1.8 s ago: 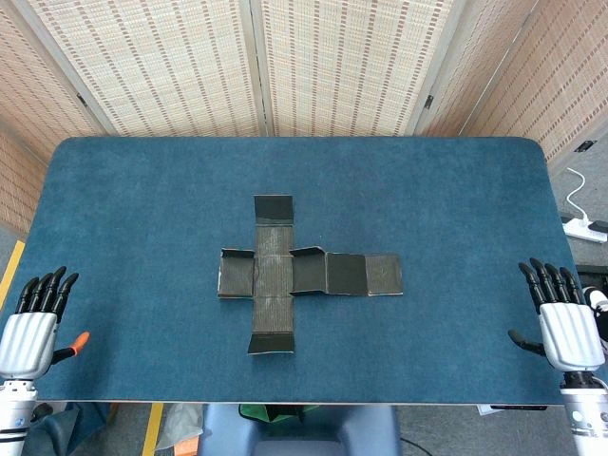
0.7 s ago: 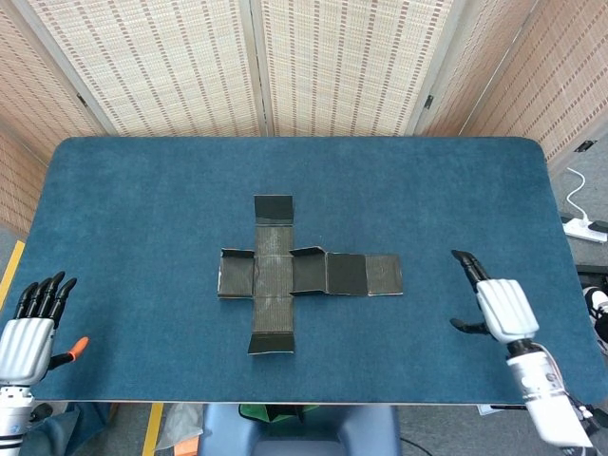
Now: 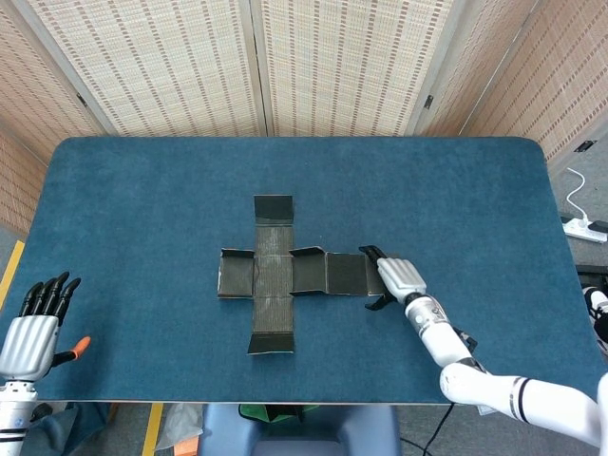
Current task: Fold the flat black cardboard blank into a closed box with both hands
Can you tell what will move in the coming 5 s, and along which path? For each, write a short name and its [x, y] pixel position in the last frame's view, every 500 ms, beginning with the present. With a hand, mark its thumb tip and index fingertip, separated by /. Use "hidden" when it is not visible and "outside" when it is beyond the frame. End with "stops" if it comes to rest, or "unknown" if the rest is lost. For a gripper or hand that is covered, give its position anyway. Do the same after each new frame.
black cardboard box: [295, 274] [295, 274] [295, 274] [290, 275] [284, 279] [279, 281] [276, 282] [275, 285] [272, 286] [266, 284] [262, 283]
left robot hand: [89, 338]/[79, 279] [93, 338]/[85, 280] [94, 339]/[87, 280] [112, 316]/[107, 263] [155, 295]/[161, 242] [184, 290]/[196, 239] [199, 299]/[212, 244] [218, 309]/[232, 251] [234, 319]/[248, 260] [243, 326]/[250, 268] [246, 328]/[244, 274]
right robot hand: [366, 306]/[360, 248] [349, 299]/[341, 245] [344, 298]/[336, 245] [337, 295]/[329, 247] [330, 293]/[316, 247] [325, 291]/[307, 245] [322, 290]/[302, 246] [308, 285]/[287, 249] [289, 281]/[268, 253] [275, 283]/[253, 260] [269, 283]/[242, 258]

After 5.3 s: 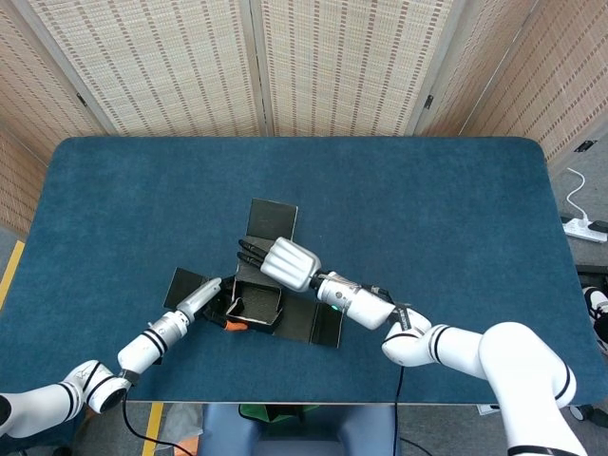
black cardboard box: [260, 282] [250, 272] [237, 255] [228, 243] [225, 242] [223, 243] [239, 254] [253, 269] [253, 276] stops
left robot hand: [246, 327]/[241, 276] [233, 318]/[224, 270] [219, 300]/[201, 260] [216, 290]/[198, 255] [220, 298]/[202, 259] [221, 301]/[205, 253] [229, 312]/[220, 261] [239, 324]/[236, 272] [242, 329]/[240, 276] stops
right robot hand: [269, 282]/[238, 255] [311, 276]/[270, 233] [353, 271]/[346, 205] [320, 273]/[324, 205] [270, 261]/[265, 198] [254, 277]/[231, 227] [255, 304]/[225, 277] [257, 319]/[236, 302] [259, 324]/[244, 307] [260, 323]/[249, 304] [260, 323]/[251, 305]

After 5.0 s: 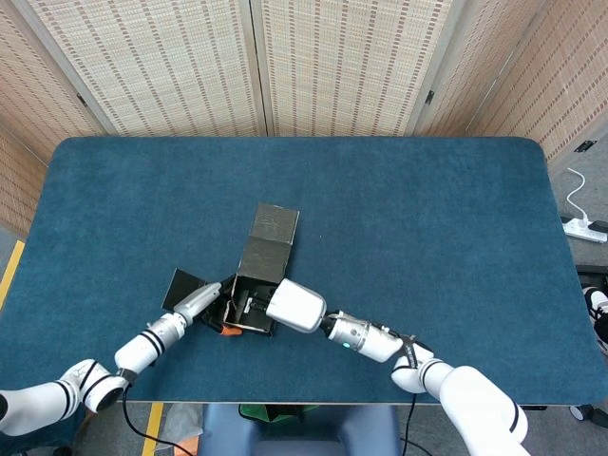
black cardboard box: [251, 276] [252, 277] [251, 278] [254, 279] [254, 278] [253, 274] [255, 272] [256, 272] [256, 272] [256, 272] [247, 253]
left robot hand: [240, 332]/[237, 276] [240, 333]/[238, 276] [241, 332]/[239, 279] [243, 332]/[241, 279] [244, 332]/[241, 280] [242, 327]/[241, 274] [234, 325]/[235, 268] [222, 325]/[225, 262] [213, 322]/[212, 257] [209, 317]/[206, 252] [197, 312]/[189, 251]
right robot hand: [260, 323]/[251, 305] [260, 324]/[251, 306] [263, 324]/[254, 306] [265, 328]/[257, 313] [266, 329]/[258, 315] [270, 322]/[260, 304] [287, 321]/[275, 286] [310, 327]/[297, 265] [295, 333]/[302, 273] [268, 330]/[288, 276] [258, 300]/[282, 256]

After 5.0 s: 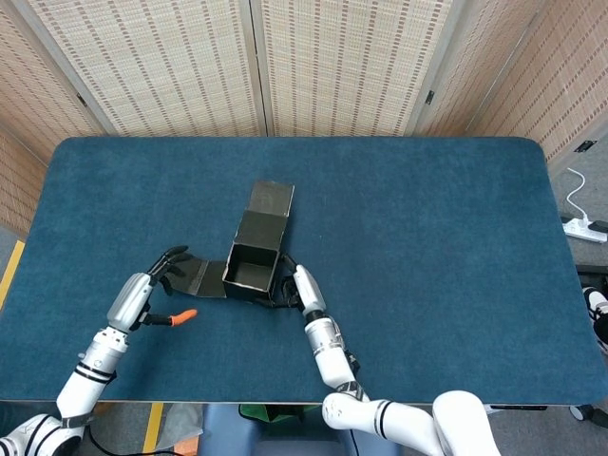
black cardboard box: [247, 253] [246, 224] [256, 238] [259, 267] [254, 273] [255, 274] [257, 275] [257, 278] [257, 277] [258, 268] [263, 256]
left robot hand: [197, 312]/[189, 251] [215, 343]/[215, 317] [215, 303]/[215, 270] [203, 288]/[211, 264] [219, 300]/[231, 278] [230, 307]/[244, 291] [236, 314]/[251, 302] [238, 320]/[250, 309] [238, 319]/[248, 310] [235, 316]/[248, 302] [229, 314]/[246, 277]
right robot hand: [258, 300]/[282, 256] [258, 271]/[288, 231] [276, 288]/[301, 245] [275, 318]/[296, 268] [269, 329]/[286, 276] [268, 332]/[283, 278] [271, 332]/[283, 279] [271, 334]/[282, 282] [269, 334]/[282, 283] [271, 327]/[283, 275] [270, 316]/[287, 264]

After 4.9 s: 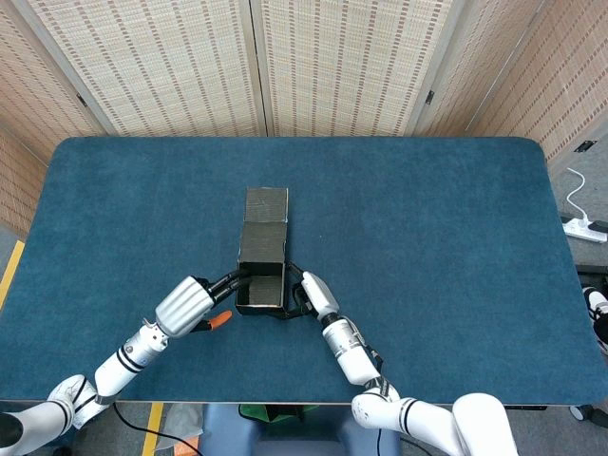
black cardboard box: [263, 256] [262, 260] [265, 262] [265, 262] [266, 261] [270, 257] [271, 262] [263, 287] [254, 293] [255, 290] [255, 280]
left robot hand: [231, 313]/[251, 280] [222, 321]/[229, 262] [224, 315]/[228, 258] [234, 315]/[236, 260] [243, 315]/[241, 263] [248, 314]/[243, 262] [248, 318]/[244, 264] [242, 313]/[243, 261] [237, 308]/[235, 257] [231, 310]/[230, 255] [200, 307]/[203, 249]
right robot hand: [270, 313]/[287, 263] [271, 325]/[286, 267] [285, 323]/[296, 262] [321, 297]/[335, 231] [335, 280]/[356, 216] [323, 283]/[339, 231] [287, 263]/[302, 213] [258, 285]/[261, 227] [252, 298]/[243, 242] [253, 303]/[236, 254] [260, 300]/[242, 270]

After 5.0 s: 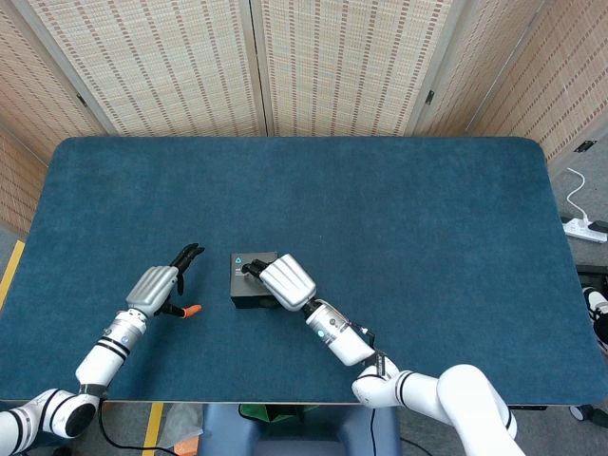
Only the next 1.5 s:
left robot hand: [200, 307]/[203, 249] [189, 310]/[192, 250] [148, 304]/[144, 246] [104, 310]/[88, 253]
right robot hand: [260, 300]/[242, 270] [268, 296]/[248, 268] [309, 290]/[281, 237] [400, 295]/[391, 233]

